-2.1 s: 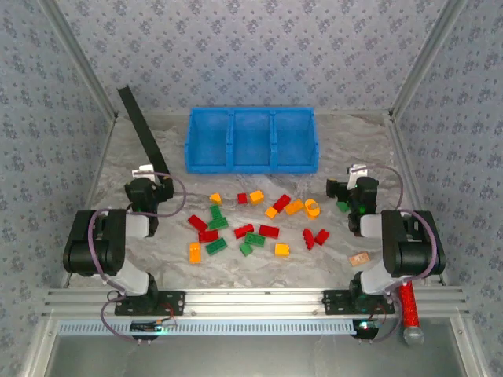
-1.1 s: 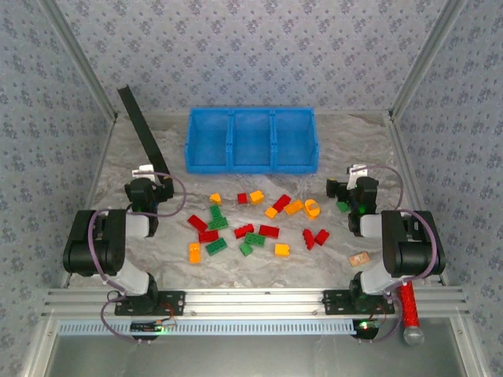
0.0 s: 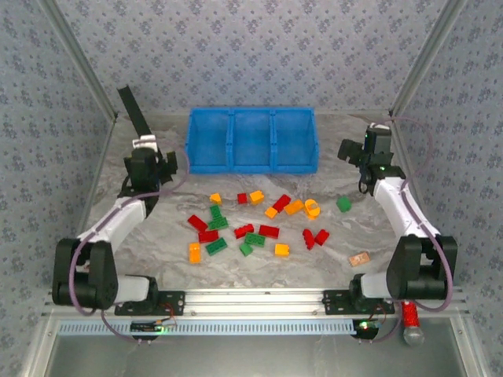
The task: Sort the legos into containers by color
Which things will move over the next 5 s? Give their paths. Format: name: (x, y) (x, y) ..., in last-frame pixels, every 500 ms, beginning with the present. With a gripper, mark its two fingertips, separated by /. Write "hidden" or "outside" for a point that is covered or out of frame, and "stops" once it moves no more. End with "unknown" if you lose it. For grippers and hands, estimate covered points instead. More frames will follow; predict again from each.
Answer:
small green square brick: (343, 204) (343, 204) (343, 204) (342, 201) (338, 185) hidden hidden (294, 159) stops
robot's left gripper: (138, 158)/(167, 154) (154, 153)/(186, 155) (163, 158)/(195, 163) (166, 159)/(197, 164) (169, 161)/(200, 168) (171, 168)/(202, 174) (178, 189)/(207, 191) (187, 197)/(214, 198) (199, 193)/(222, 193) (208, 196)/(221, 196) (211, 194)/(220, 194)
robot's right gripper: (349, 147)/(377, 156) (345, 191)/(365, 206) (338, 195)/(354, 210) (342, 200)/(350, 209) (331, 163)/(342, 168) (292, 145)/(303, 143) (287, 153)/(297, 151) (286, 155)/(301, 151) (286, 149)/(298, 146) (291, 151)/(305, 148) (274, 181)/(291, 176)

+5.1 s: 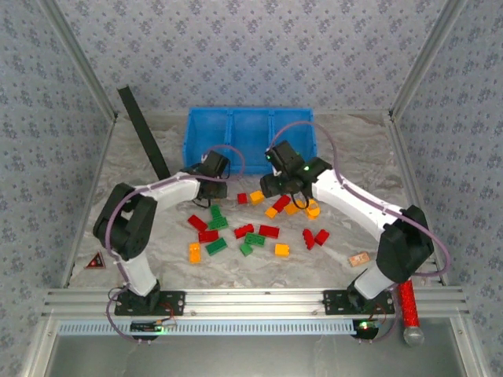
robot's left gripper: (211, 190)/(220, 190) (195, 138)/(204, 136) (205, 147)/(213, 146) (207, 151)/(215, 150) (201, 145)/(216, 143) (191, 126)/(208, 123) (177, 139)/(196, 136) (167, 152)/(188, 148) (162, 156)/(185, 152) (161, 161)/(183, 157) (160, 182)/(183, 179)
robot's right gripper: (268, 186)/(285, 181) (253, 198)/(270, 192) (249, 205)/(265, 198) (241, 208)/(257, 200) (234, 205)/(249, 197) (238, 203)/(253, 195) (236, 197)/(250, 190) (236, 197)/(248, 190) (239, 200)/(250, 194) (241, 199)/(248, 196) (242, 154)/(249, 151)

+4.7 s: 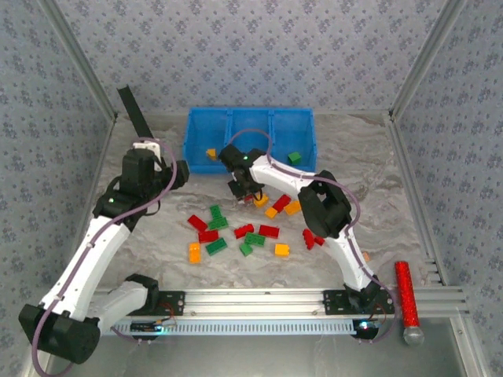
small red square brick: (247, 196) hidden hidden (246, 153) (246, 153) (246, 153) (246, 153) (246, 153) hidden (246, 153) (246, 153)
robot's left gripper: (159, 169)/(182, 165) (158, 187)/(181, 185) (164, 197)/(187, 196) (188, 200)/(210, 203) (227, 201)/(245, 210) (246, 195)/(262, 206) (254, 195)/(267, 203) (256, 199)/(263, 203) (240, 175)/(248, 178) (203, 141)/(212, 142) (207, 141)/(215, 141)
robot's right gripper: (243, 194)/(250, 191) (243, 135)/(250, 133) (245, 145)/(252, 142) (241, 147)/(252, 142) (239, 119)/(252, 113) (286, 150)/(303, 145) (323, 169)/(342, 169) (326, 171)/(345, 172) (322, 211)/(339, 215) (322, 231)/(337, 241) (321, 233)/(336, 244)

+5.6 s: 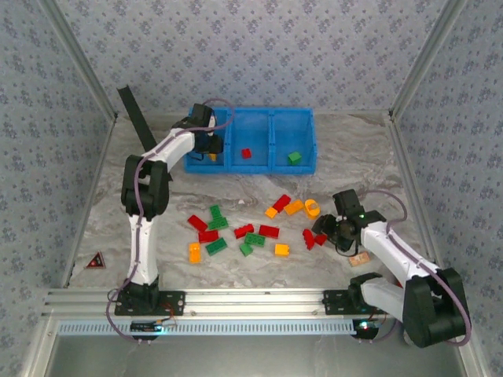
short red brick: (321, 237) (322, 236) (323, 236) hidden hidden hidden hidden (238, 159) stops
robot's left gripper: (207, 149)/(218, 149) (203, 142)/(218, 142) (186, 136)/(204, 135) (165, 183)/(186, 180) (167, 210)/(187, 203) (173, 227)/(192, 217) (176, 228)/(195, 216) (179, 227)/(198, 215) (183, 227)/(202, 216) (184, 228)/(200, 221) (192, 225)/(200, 222)
robot's right gripper: (317, 231)/(332, 241) (318, 232)/(329, 239) (322, 221)/(329, 224) (301, 158)/(310, 158) (251, 144)/(258, 141) (241, 154)/(248, 152) (241, 158)/(250, 154) (239, 156)/(250, 151) (250, 162)/(264, 155) (272, 194)/(288, 187) (294, 224)/(312, 220)

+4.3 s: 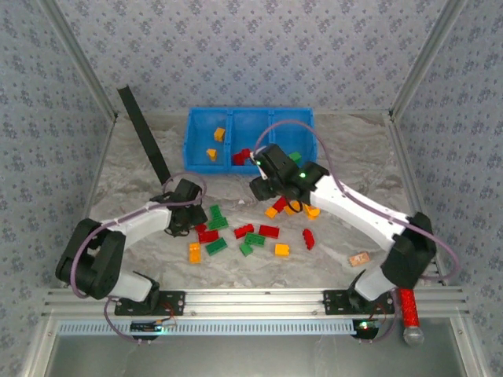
short red brick: (238, 159) (238, 159) (238, 159) (238, 159) (238, 159) (238, 159) (238, 159) (244, 159) (251, 159) stops
long red brick: (197, 224) (196, 226) (200, 225) (219, 181) hidden (255, 154) (256, 155) (259, 156) stops
robot's left gripper: (184, 228)/(201, 219) (189, 226)/(200, 222) (194, 223)/(202, 220) (215, 174)/(223, 172) (238, 141)/(246, 140) (252, 149)/(259, 148) (248, 152)/(261, 151) (241, 134)/(255, 133) (224, 129)/(240, 128) (194, 124)/(213, 122) (173, 136)/(194, 132)
robot's right gripper: (258, 186)/(273, 178) (291, 216)/(308, 211) (294, 239)/(314, 235) (286, 242)/(306, 237) (271, 252)/(286, 236) (266, 261)/(273, 238) (266, 258)/(271, 235) (261, 258)/(261, 237) (254, 251)/(253, 234) (255, 247)/(254, 234) (253, 242)/(253, 236)

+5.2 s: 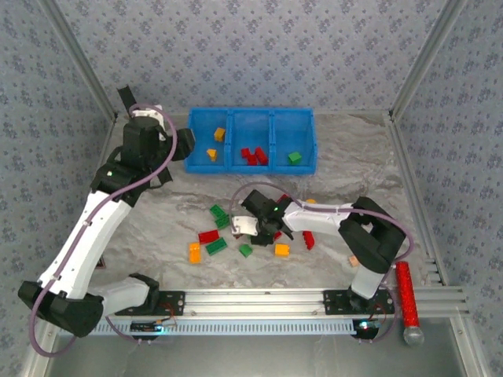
long green brick: hidden (282, 163) hidden hidden hidden hidden (287, 147) stops
long red brick: (242, 230) (236, 224) (236, 224) (236, 224) (236, 224) (236, 224) (236, 224) (236, 225) (235, 226) (236, 227) (242, 194)
robot's left gripper: (167, 138)/(187, 134) (162, 170)/(183, 167) (191, 192)/(211, 196) (215, 208)/(233, 217) (229, 211)/(246, 221) (237, 214)/(253, 223) (237, 212)/(253, 221) (235, 209)/(248, 218) (236, 217)/(247, 227) (240, 221)/(246, 226) (245, 190)/(252, 194)
robot's right gripper: (255, 238)/(255, 233) (277, 168)/(280, 163) (290, 140)/(295, 137) (287, 145)/(292, 142) (290, 148)/(294, 145) (287, 147)/(296, 142) (288, 140)/(298, 135) (295, 140)/(306, 135) (304, 152)/(316, 148) (308, 152)/(321, 149) (318, 190)/(338, 188)

